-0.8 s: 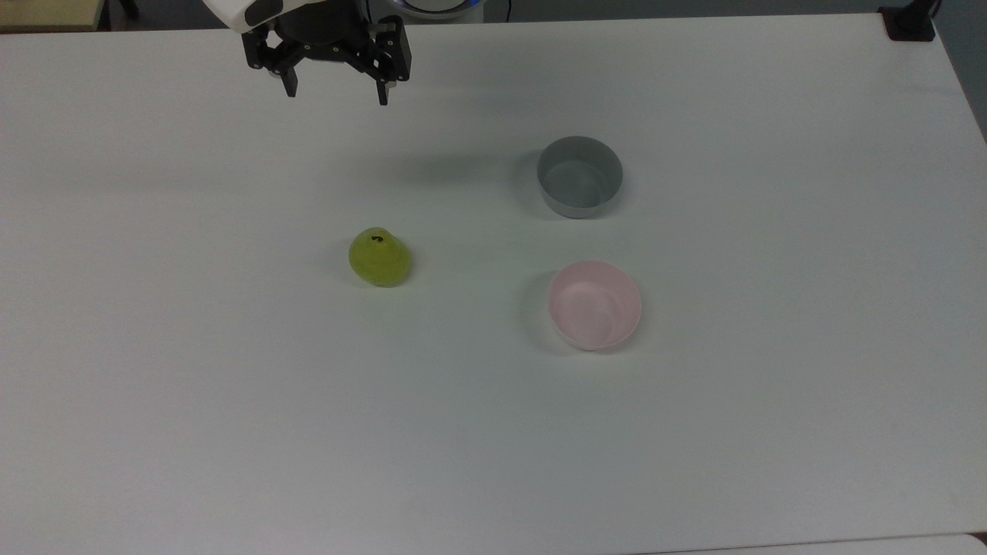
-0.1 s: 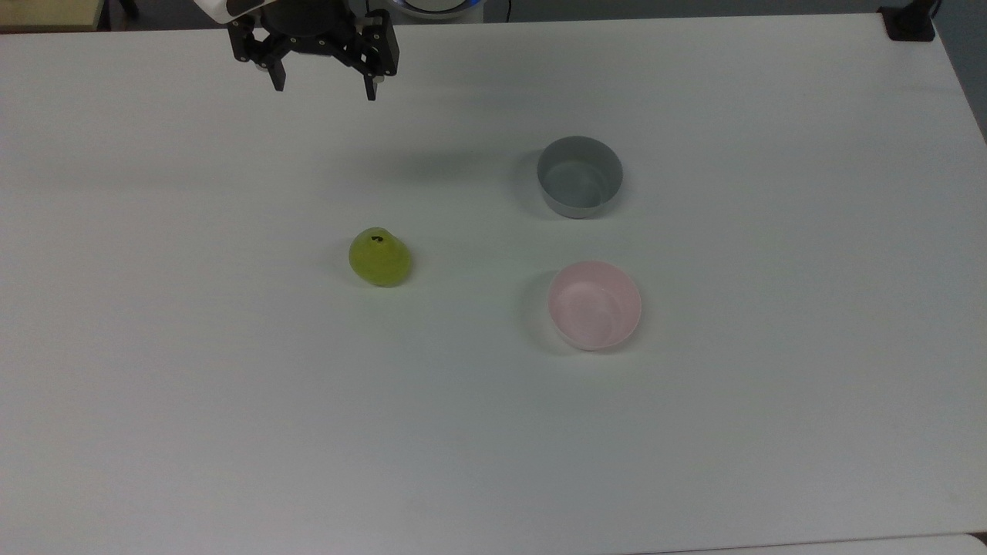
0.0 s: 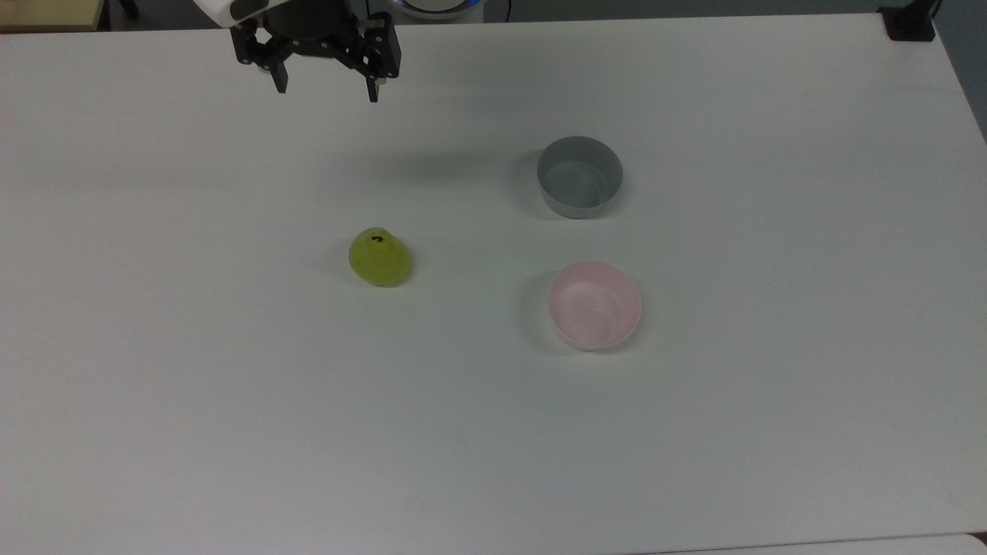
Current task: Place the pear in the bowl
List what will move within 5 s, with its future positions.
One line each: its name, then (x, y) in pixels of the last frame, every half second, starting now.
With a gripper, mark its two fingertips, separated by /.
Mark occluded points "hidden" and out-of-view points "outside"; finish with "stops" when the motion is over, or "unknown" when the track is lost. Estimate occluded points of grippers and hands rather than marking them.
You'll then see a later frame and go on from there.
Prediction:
green pear: (379, 257) (379, 257) (379, 257) (378, 258) (366, 255) (350, 233) (460, 231) (559, 258) (585, 286) (583, 304) (579, 309)
gripper: (290, 89)/(372, 96) (314, 166)/(389, 172) (337, 224)/(407, 227) (349, 246)/(415, 247) (348, 247)/(401, 248) (320, 216)/(380, 219) (413, 220)/(473, 217) (555, 245)/(614, 240) (562, 280)/(616, 275) (560, 284)/(615, 279) (555, 273)/(627, 268)

